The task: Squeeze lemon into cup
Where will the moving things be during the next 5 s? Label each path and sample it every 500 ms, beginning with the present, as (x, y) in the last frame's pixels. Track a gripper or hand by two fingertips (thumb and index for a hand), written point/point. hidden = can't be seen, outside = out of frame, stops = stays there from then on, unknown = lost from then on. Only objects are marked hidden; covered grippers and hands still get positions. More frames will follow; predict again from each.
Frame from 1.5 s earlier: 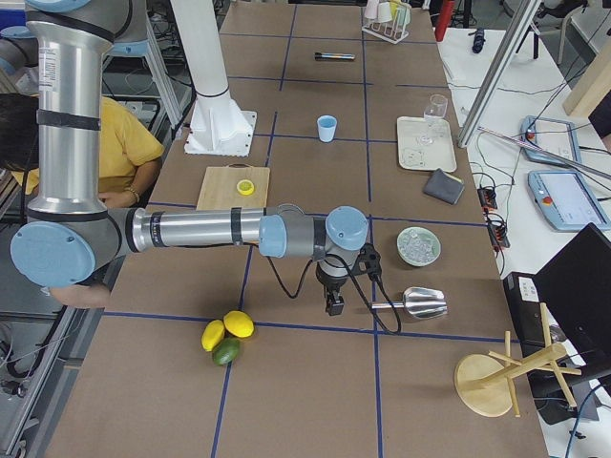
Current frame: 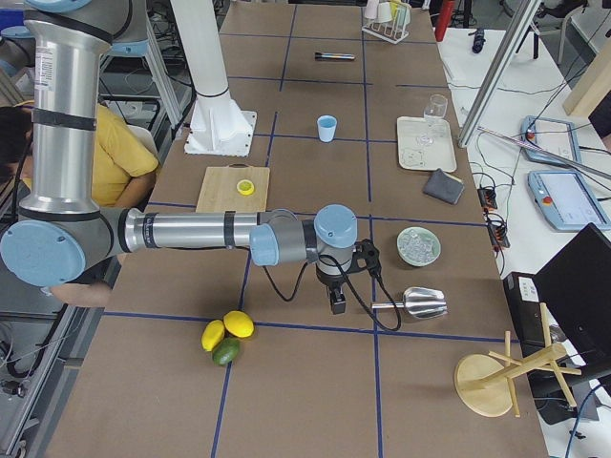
hand on the right: outside outside (99, 184)/(94, 192) (97, 176)/(91, 183) (92, 159)/(86, 167) (87, 144)/(82, 152) (89, 144)/(83, 152) (92, 145)/(85, 154) (98, 147)/(89, 157) (103, 149)/(94, 160) (108, 149)/(98, 161)
robot's right gripper: (326, 276)/(335, 307) (324, 273)/(332, 303) (315, 243)/(322, 271) (293, 199)/(294, 222) (265, 177)/(262, 198) (251, 170)/(246, 189) (248, 170)/(242, 188) (248, 175)/(242, 192) (247, 178)/(242, 194) stops

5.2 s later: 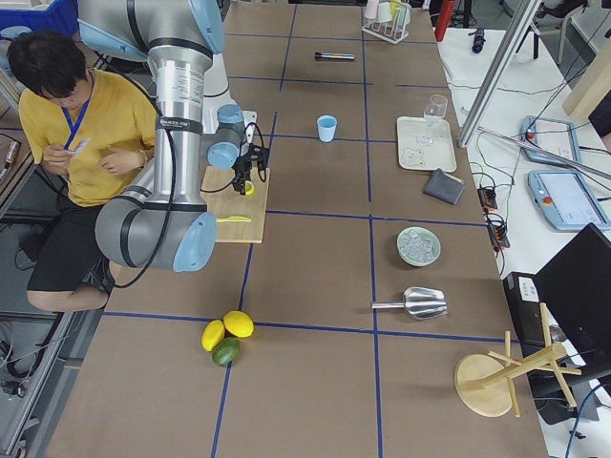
lemon slice: (248, 188) (252, 185) (252, 181) (255, 173) (267, 155) (289, 135) (310, 123) (323, 118) (332, 114) hidden hidden
hand on the left: (72, 152)/(72, 156) (73, 144)/(76, 150) (77, 145)/(81, 151) (80, 147)/(83, 153) (77, 145)/(80, 152) (74, 145)/(77, 152) (74, 147)/(76, 153) (78, 150)/(80, 156) (81, 153)/(83, 158) outside outside
hand on the right: (109, 149)/(99, 160) (104, 141)/(95, 157) (97, 145)/(89, 158) (93, 151)/(85, 161) (95, 156)/(86, 166) (99, 160)/(91, 170) (103, 165)/(96, 175) (106, 171)/(100, 182) (102, 175)/(97, 186) (82, 176)/(81, 187) (61, 177)/(65, 187)
robot's right gripper: (248, 182)/(244, 194) (252, 181)/(249, 189) (251, 177)/(248, 187) (252, 171)/(248, 181) (263, 153)/(259, 164) (290, 131)/(285, 143) (317, 113)/(312, 126) (330, 108)/(325, 120) (333, 111)/(327, 123) (330, 111)/(324, 124) (329, 108)/(322, 124)

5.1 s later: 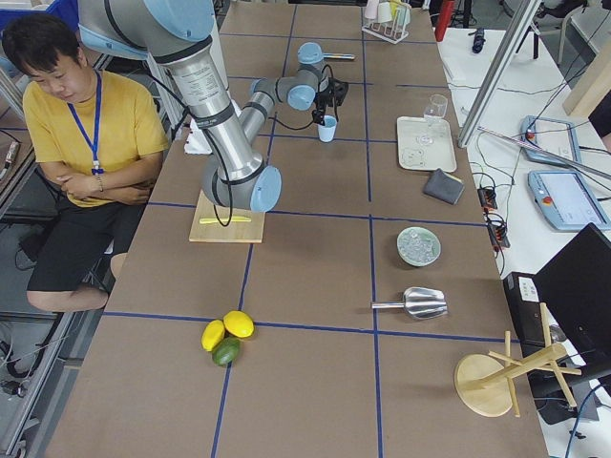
hand on the right: (58, 177)/(62, 187) (61, 178)/(66, 188) (65, 179)/(69, 190) (74, 187)/(78, 199) (83, 196)/(87, 209) (89, 200)/(93, 212) stops
robot's left gripper: outside (352, 7)/(349, 13) (346, 40)/(343, 46) (344, 43)/(342, 51) (345, 46)/(343, 54) (345, 50)/(342, 58) (345, 54)/(344, 59) (344, 57)/(343, 60) (347, 54)/(346, 57) (352, 54)/(349, 56) (358, 62)/(354, 63)
robot's right gripper: (329, 108)/(322, 125) (331, 122)/(323, 141) (332, 141)/(325, 161) (331, 143)/(325, 163) (331, 142)/(324, 162) (330, 141)/(324, 161) (330, 141)/(324, 162) (330, 141)/(324, 161) (330, 141)/(324, 162) (330, 144)/(324, 165) (334, 151)/(327, 172)

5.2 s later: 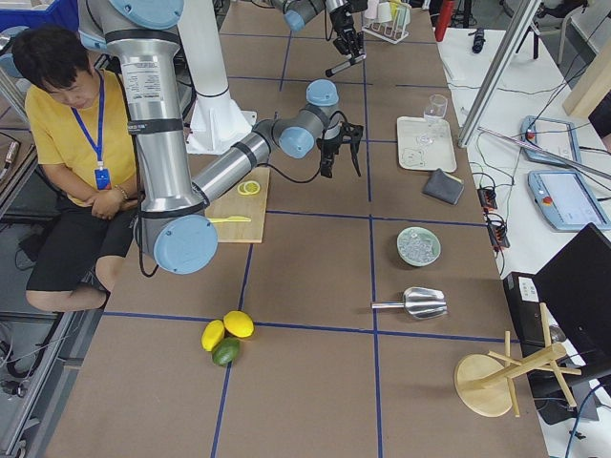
metal muddler with black tip: (346, 65) (344, 77) (341, 89) (339, 99) (336, 108) (334, 110) (336, 101) (339, 91) (346, 85) (352, 79) (347, 68)
robot's left gripper: (359, 63)/(354, 64) (353, 75)/(348, 77) (350, 85)/(346, 88) (349, 96)/(345, 99) (344, 105)/(340, 109) (343, 108)/(339, 111) (343, 99)/(338, 102) (350, 80)/(345, 84) (363, 75)/(358, 80) (364, 74)/(360, 78) (356, 65)/(353, 68)

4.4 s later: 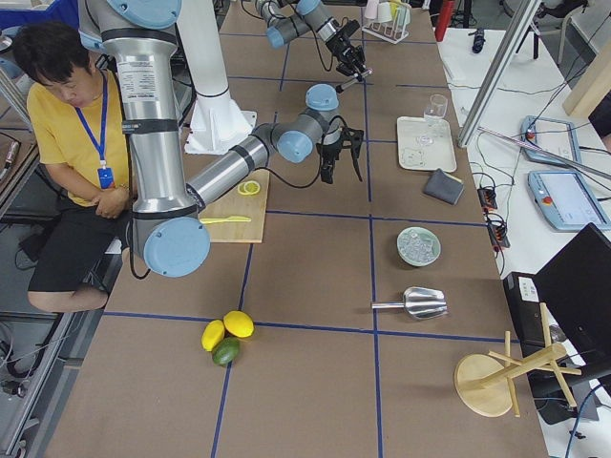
metal muddler with black tip: (353, 81) (348, 70) (342, 59) (338, 54) (335, 56) stops
robot's left gripper: (366, 75)/(362, 79) (358, 67)/(355, 71) (353, 54)/(353, 58) (346, 54)/(346, 57) (343, 56)/(343, 59) (343, 57)/(343, 60) (343, 57)/(343, 60) (344, 57)/(344, 60) (345, 58)/(344, 61) (343, 61)/(342, 64) (344, 55)/(342, 64)

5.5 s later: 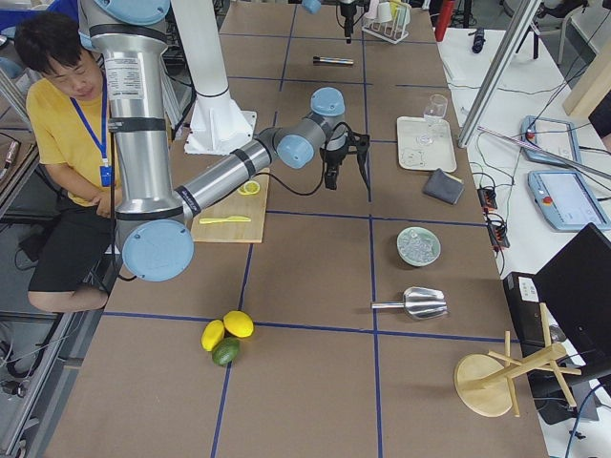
robot's left gripper: (351, 32)/(348, 41) (352, 7)/(348, 15) outside/(342, 4) outside/(340, 2) outside outside outside outside outside outside outside
robot's right gripper: (338, 166)/(333, 189) (348, 213)/(347, 239) (341, 269)/(347, 300) (339, 280)/(347, 312) (339, 278)/(348, 310) (337, 279)/(345, 312) (334, 282)/(342, 315) (335, 281)/(342, 314) stops

